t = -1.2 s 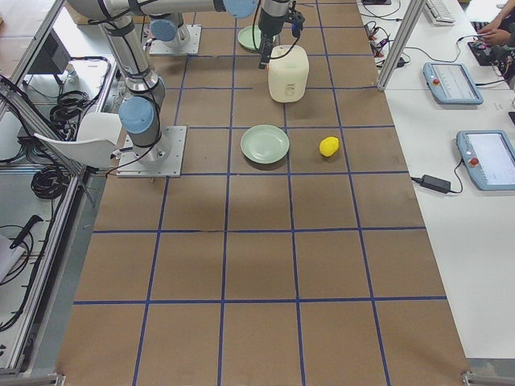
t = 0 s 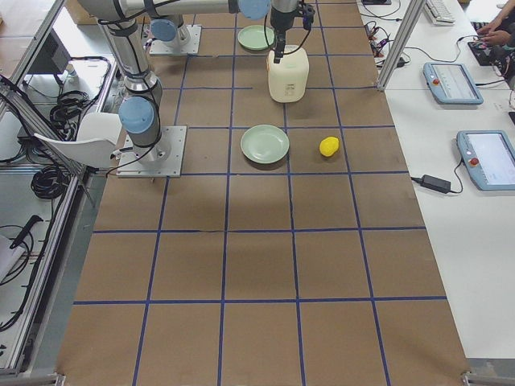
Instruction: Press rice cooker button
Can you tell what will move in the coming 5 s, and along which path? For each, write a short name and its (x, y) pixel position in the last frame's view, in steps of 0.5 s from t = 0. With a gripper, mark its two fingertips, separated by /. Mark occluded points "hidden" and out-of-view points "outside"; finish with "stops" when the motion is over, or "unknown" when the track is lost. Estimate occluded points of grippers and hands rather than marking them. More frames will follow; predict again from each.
black robot gripper: (275, 63)/(278, 63) (281, 61)/(283, 61) (286, 60)/(288, 60) (290, 62)/(292, 62) (294, 64)/(296, 64) (294, 65)/(296, 65) (294, 66)/(296, 66) (293, 67)/(295, 67) (292, 67)/(295, 67) (293, 64)/(295, 64) (295, 56)/(298, 56)

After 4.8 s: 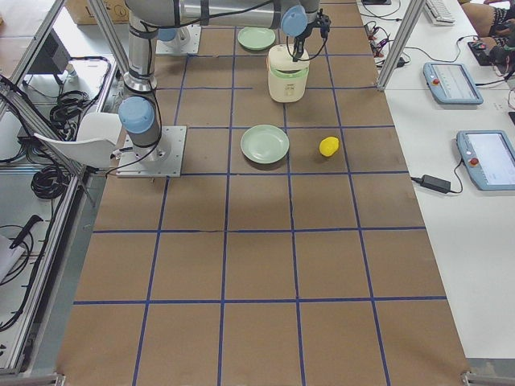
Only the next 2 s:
cream rice cooker lid: (288, 56) (287, 36) (288, 29) stops
black robot gripper: (294, 61)/(296, 61) (297, 47)/(300, 47) (292, 44)/(295, 44) (283, 50)/(286, 50) (275, 57)/(279, 57)

